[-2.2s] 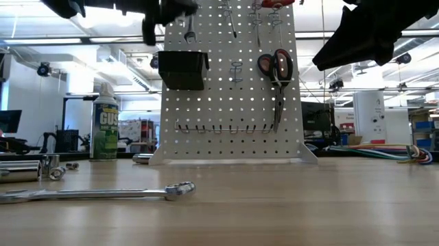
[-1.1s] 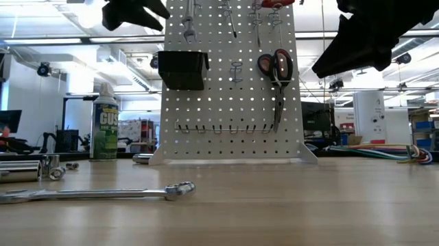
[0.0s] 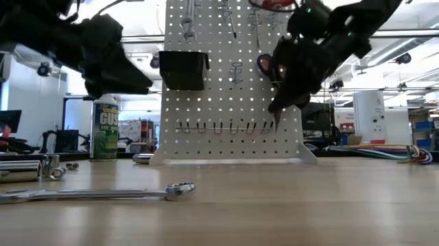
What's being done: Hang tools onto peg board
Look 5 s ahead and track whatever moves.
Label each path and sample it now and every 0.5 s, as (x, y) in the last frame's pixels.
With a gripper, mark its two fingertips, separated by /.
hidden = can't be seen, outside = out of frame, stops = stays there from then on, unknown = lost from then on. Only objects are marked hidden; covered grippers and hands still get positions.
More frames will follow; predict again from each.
robot's left gripper: (147, 91)/(150, 84) (138, 94)/(139, 84) (127, 110)/(127, 102) (120, 109)/(117, 99) (88, 120)/(74, 108) (75, 163)/(48, 163) (78, 197)/(56, 206) (114, 184)/(103, 190) (106, 173)/(93, 178) (100, 176)/(88, 181) (100, 175)/(89, 180)
robot's right gripper: (269, 111)/(269, 111) (264, 118)/(264, 118) (256, 106)/(256, 106) (241, 101)/(241, 101) (196, 133)/(196, 135) (187, 131)/(183, 139) (188, 121)/(184, 131) (211, 109)/(203, 124) (167, 166)/(167, 166) (195, 194)/(195, 194) (169, 159)/(169, 159)

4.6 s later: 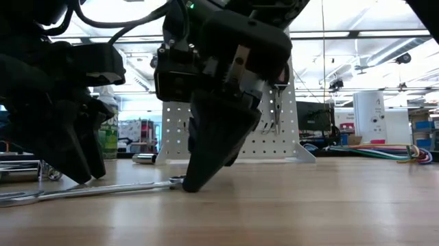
silver combination wrench: (91, 191) (86, 187) (85, 187) (85, 187) (99, 187) (82, 195) (95, 181) (97, 180) (154, 168) (202, 175) (202, 175)
robot's left gripper: (101, 176)/(88, 181) (102, 174)/(91, 178) (115, 167)/(108, 170) (109, 166)/(94, 164) (110, 201)/(100, 205) (123, 196)/(118, 201) (127, 194)/(123, 198) (133, 191)/(131, 195) (136, 190)/(133, 194) (145, 150)/(144, 151) (156, 104)/(153, 100)
robot's right gripper: (192, 194)/(192, 194) (171, 153)/(171, 153) (158, 148)/(167, 155) (154, 166)/(171, 177) (144, 166)/(158, 178) (151, 162)/(157, 174) (153, 173)/(153, 174) (182, 189)/(186, 191) (217, 199)/(217, 198) (238, 126)/(238, 126) (228, 134)/(228, 134)

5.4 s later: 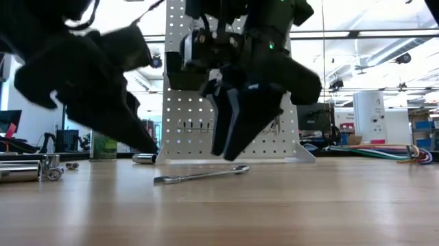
silver combination wrench: (202, 175) (203, 175) (210, 172) (212, 171) (211, 171) (206, 172) (206, 172) (209, 172) (252, 167) (232, 169) (224, 169)
robot's left gripper: (155, 152)/(152, 152) (163, 194)/(161, 195) (164, 157)/(161, 152) (180, 91)/(177, 79) (174, 171)/(176, 170) (174, 179)/(175, 178) (171, 182)/(172, 182) (173, 180)/(174, 180) (164, 171)/(162, 169) (175, 145)/(175, 139) (187, 159)/(190, 158)
robot's right gripper: (229, 159)/(219, 155) (230, 189)/(227, 187) (227, 171)/(227, 171) (234, 151)/(234, 151) (257, 153)/(258, 152) (254, 162)/(258, 159) (248, 172)/(252, 171) (257, 178)/(257, 178) (261, 163)/(261, 162) (260, 142)/(260, 142) (271, 117)/(271, 117)

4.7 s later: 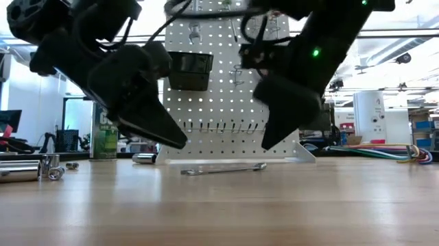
silver combination wrench: (224, 169) (225, 169) (227, 169) (224, 169) (220, 168) (218, 167) (217, 167) (224, 167) (236, 166) (243, 165) (241, 170)
robot's left gripper: (182, 146)/(183, 142) (187, 168)/(190, 168) (188, 173)/(192, 175) (183, 178)/(186, 180) (182, 178)/(184, 181) (180, 179)/(183, 182) (181, 177)/(184, 181) (173, 184)/(174, 188) (178, 184)/(179, 188) (181, 180)/(183, 183) (182, 179)/(184, 182)
robot's right gripper: (267, 146)/(267, 146) (280, 124)/(280, 124) (268, 141)/(278, 154) (255, 162)/(266, 172) (243, 157)/(253, 167) (233, 148)/(239, 156) (223, 137)/(224, 138) (243, 160)/(253, 167) (243, 154)/(256, 160) (237, 156)/(248, 160) (241, 146)/(248, 153)

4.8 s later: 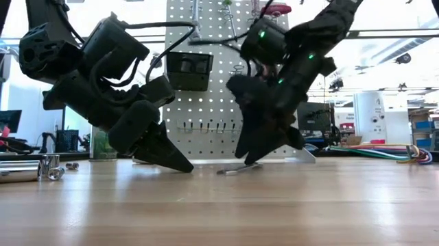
silver combination wrench: (239, 169) (243, 173) (244, 174) (256, 174) (266, 160) (244, 125) (222, 90) (203, 77) (184, 65) (171, 53) (167, 41)
robot's left gripper: (182, 180)/(183, 183) (183, 179)/(184, 182) (183, 177)/(185, 181) (180, 179)/(180, 183) (179, 178)/(180, 181) (180, 176)/(181, 179) (195, 107)/(190, 98) (187, 75)/(178, 62) (194, 55)/(193, 53) (181, 53)/(181, 53) (180, 44)/(180, 44)
robot's right gripper: (240, 160)/(248, 166) (255, 129)/(265, 136) (257, 136)/(275, 143) (250, 177)/(265, 181) (271, 188)/(271, 188) (256, 127)/(256, 127) (213, 79)/(213, 80) (175, 42)/(175, 42) (176, 38)/(176, 38) (180, 36)/(180, 36) (198, 13)/(204, 19)

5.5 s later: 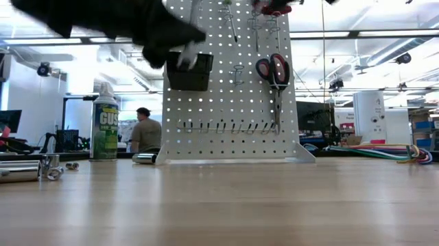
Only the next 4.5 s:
silver combination wrench: (193, 31) (194, 1) (195, 5) (195, 7) stops
robot's left gripper: (204, 36)/(204, 36) outside outside outside outside outside (204, 0)/outside (191, 28)/(194, 20) (163, 18)/(167, 8) (145, 13)/(150, 5)
robot's right gripper: (255, 7)/(263, 14) (323, 108)/(329, 108) (326, 120)/(329, 120) (287, 128)/(287, 128) (256, 116)/(256, 116) (251, 116)/(251, 116) (250, 115)/(250, 115) (248, 68)/(247, 70) outside outside

